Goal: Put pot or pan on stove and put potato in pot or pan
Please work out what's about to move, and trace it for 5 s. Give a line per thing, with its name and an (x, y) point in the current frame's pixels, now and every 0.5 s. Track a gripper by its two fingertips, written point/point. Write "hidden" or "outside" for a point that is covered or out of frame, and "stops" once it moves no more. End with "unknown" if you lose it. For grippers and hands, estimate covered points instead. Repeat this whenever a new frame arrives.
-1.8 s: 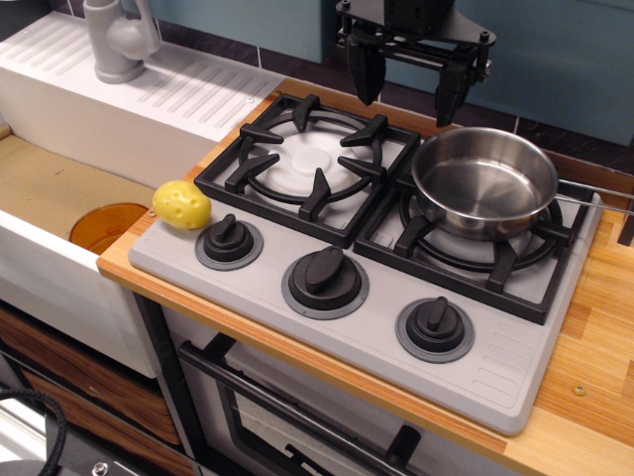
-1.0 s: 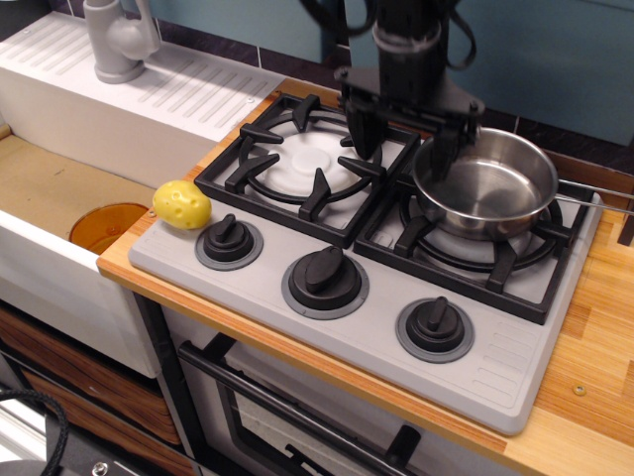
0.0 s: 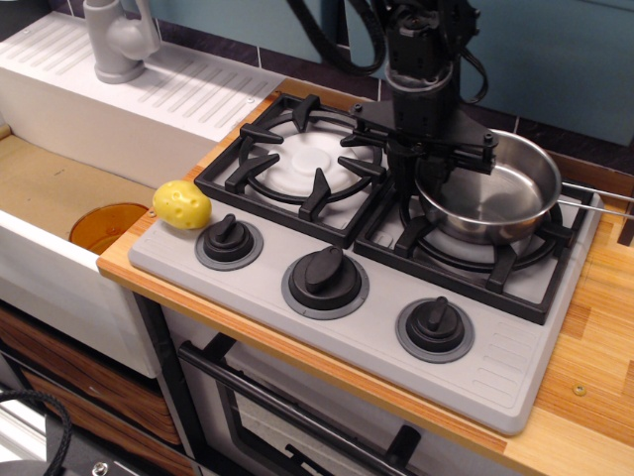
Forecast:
steel pan with wire handle: (491, 187) (481, 171) (485, 118) (404, 98) (323, 78) (316, 104) (316, 133) (317, 146) stops
black robot gripper: (404, 195)/(431, 200) (393, 162)/(417, 167) (396, 103)/(419, 107) (327, 94)/(346, 99) (258, 85)/(272, 90) (256, 105)/(272, 111) (256, 118)/(278, 128) (251, 110)/(298, 127) (241, 95)/(298, 115) (223, 86)/(282, 114) (185, 74)/(246, 114)

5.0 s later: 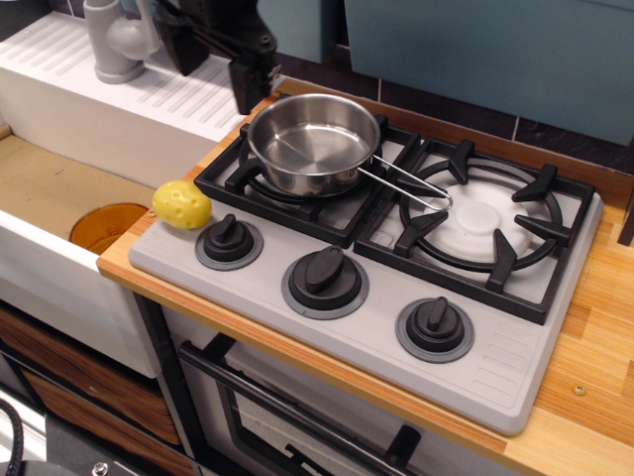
yellow toy potato: (182, 204) (182, 204) (182, 204) (182, 204) (182, 204) (182, 204) (182, 204) (180, 203) (176, 204) (171, 193) (172, 122)
black robot gripper: (185, 74)/(246, 114) (165, 95)/(225, 136) (151, 120)/(212, 160) (147, 154)/(208, 187) (144, 187)/(205, 213) (147, 192)/(207, 217) (151, 197)/(208, 221) (151, 203)/(208, 226) (149, 208)/(205, 230) (142, 199)/(202, 216) (139, 131)/(209, 146)

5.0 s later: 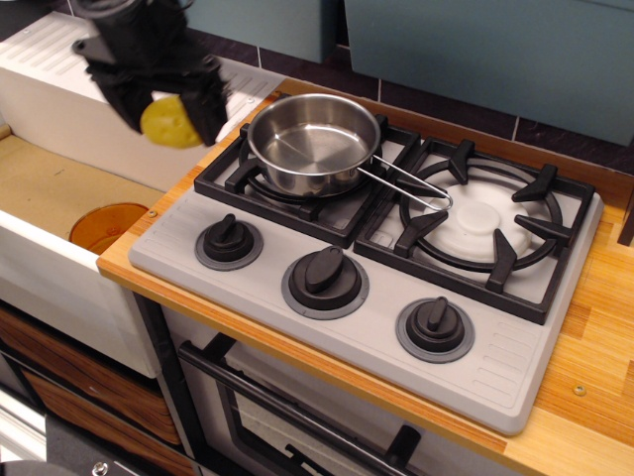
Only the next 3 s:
yellow toy potato: (172, 122) (236, 92) (271, 100) (300, 108) (298, 112) (342, 135) (338, 146)
black robot gripper: (139, 131)/(209, 146) (200, 105)/(276, 114) (235, 114)/(311, 121) (263, 122)/(339, 128) (261, 127)/(337, 133) (306, 146)/(380, 155) (306, 152)/(380, 156)

